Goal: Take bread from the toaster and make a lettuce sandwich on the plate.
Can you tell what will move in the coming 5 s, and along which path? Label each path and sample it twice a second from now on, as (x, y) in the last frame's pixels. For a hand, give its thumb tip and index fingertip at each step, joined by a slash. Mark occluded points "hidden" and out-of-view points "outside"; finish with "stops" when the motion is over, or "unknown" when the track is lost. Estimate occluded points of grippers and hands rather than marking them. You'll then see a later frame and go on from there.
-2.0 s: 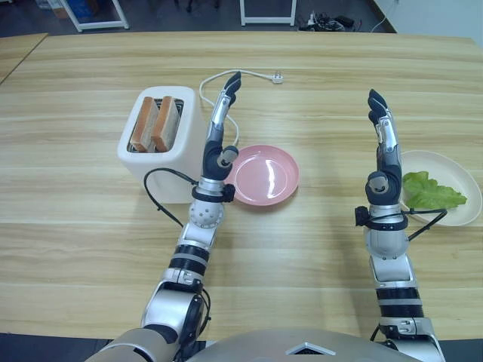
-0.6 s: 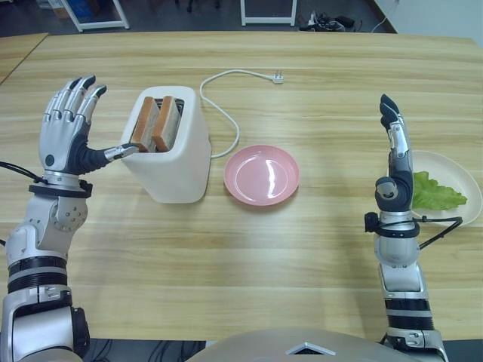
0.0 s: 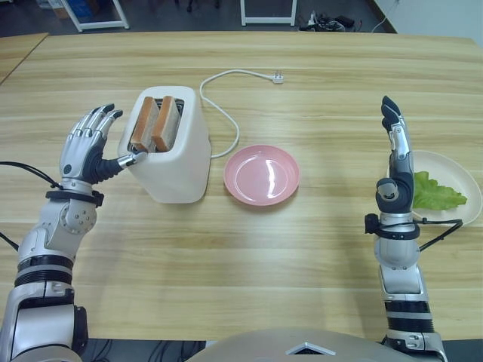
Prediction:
slice of bread: (148, 130) (148, 129) (148, 127) (147, 122) (138, 107) (106, 93) (100, 61) (181, 60) (271, 162) (291, 193) (288, 200)
pink plate: (261, 175) (261, 175) (261, 175) (261, 175) (261, 175) (261, 175) (261, 175) (261, 176) (265, 189) (289, 221) (300, 235)
hand on the left: (145, 154)/(122, 112) (146, 148)/(126, 117) (150, 147)/(135, 120) (140, 136)/(129, 118) (118, 114)/(107, 100) (72, 71)/(61, 61) (54, 28)/(41, 24) (135, 22)/(117, 13) (258, 131)/(251, 120) (286, 166)/(283, 154) (279, 174)/(278, 162)
hand on the right: (386, 186)/(386, 97) (386, 186)/(387, 97) (386, 187)/(387, 98) (384, 188)/(385, 101) (383, 189)/(384, 102) (381, 188)/(383, 104) (354, 188)/(358, 117) (283, 191)/(289, 151) (266, 233)/(262, 193) (291, 272)/(279, 231) (321, 261)/(308, 221)

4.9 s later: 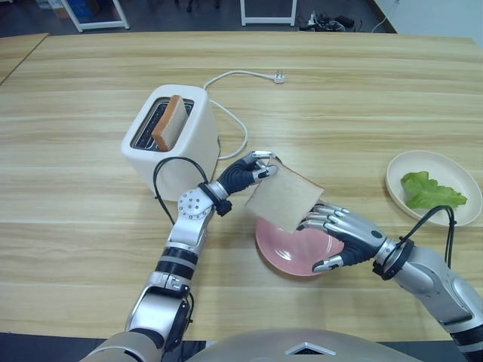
slice of bread: (285, 195) (312, 228) (308, 228) (301, 237) stops
slice of bread: (172, 127) (172, 127) (172, 127) (172, 127) (172, 127) (172, 127) (172, 127) (172, 127) (171, 124) (168, 114) (157, 86)
green lettuce leaf: (430, 193) (430, 193) (430, 193) (430, 193) (436, 187) (373, 200) (309, 213) (280, 234) stops
hand on the left: (276, 168)/(275, 157) (297, 209)/(301, 198) (293, 209)/(296, 195) (293, 216)/(303, 178) (279, 192)/(295, 149) (227, 173)/(229, 128) (175, 154)/(164, 107) (162, 148)/(147, 105) (172, 141)/(159, 113) (162, 119)/(149, 99) (137, 64)/(121, 46)
hand on the right: (313, 268)/(297, 228) (370, 214)/(375, 176) (417, 188)/(447, 160) (412, 195)/(445, 171) (426, 193)/(434, 175) (367, 209)/(369, 193) (307, 224)/(304, 210) (283, 259)/(276, 239) (292, 283)/(278, 241) (297, 278)/(281, 230) (310, 257)/(297, 206)

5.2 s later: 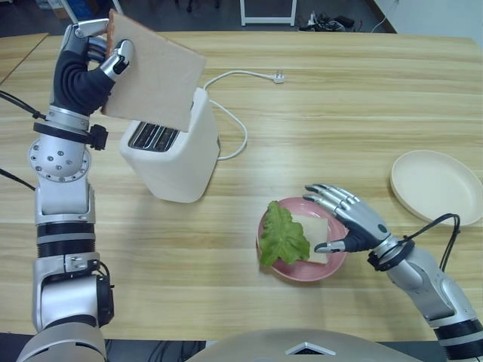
slice of bread: (301, 238) (301, 238) (301, 238) (301, 236) (301, 234) (304, 230) (307, 227) (310, 225) (304, 211) (298, 184) (297, 171)
slice of bread: (153, 75) (261, 152) (283, 223) (289, 228) (295, 234) (300, 231) (305, 227) (309, 222) (304, 208) (298, 181) (296, 168)
green lettuce leaf: (281, 236) (281, 236) (282, 238) (282, 238) (281, 238) (283, 234) (285, 229) (290, 225) (286, 213) (282, 186) (281, 172)
pink plate: (302, 239) (302, 239) (302, 239) (302, 237) (301, 234) (303, 230) (306, 228) (309, 225) (304, 210) (298, 184) (297, 170)
hand on the left: (127, 42)/(110, 24) (257, 124)/(251, 106) (293, 201)/(297, 189) (307, 209)/(308, 196) (321, 216)/(320, 202) (327, 178)/(327, 158) (301, 174)/(310, 154) (245, 300)/(250, 299) (261, 289)/(265, 288) (275, 234)/(282, 214) (214, 200)/(259, 141)
hand on the right: (315, 249)/(303, 197) (363, 254)/(339, 193) (394, 315)/(330, 226) (351, 299)/(306, 231) (309, 284)/(282, 235) (302, 276)/(280, 233) (308, 284)/(289, 249) (322, 316)/(307, 303) (326, 279)/(318, 272) (317, 224)/(313, 217) (370, 190)/(347, 146)

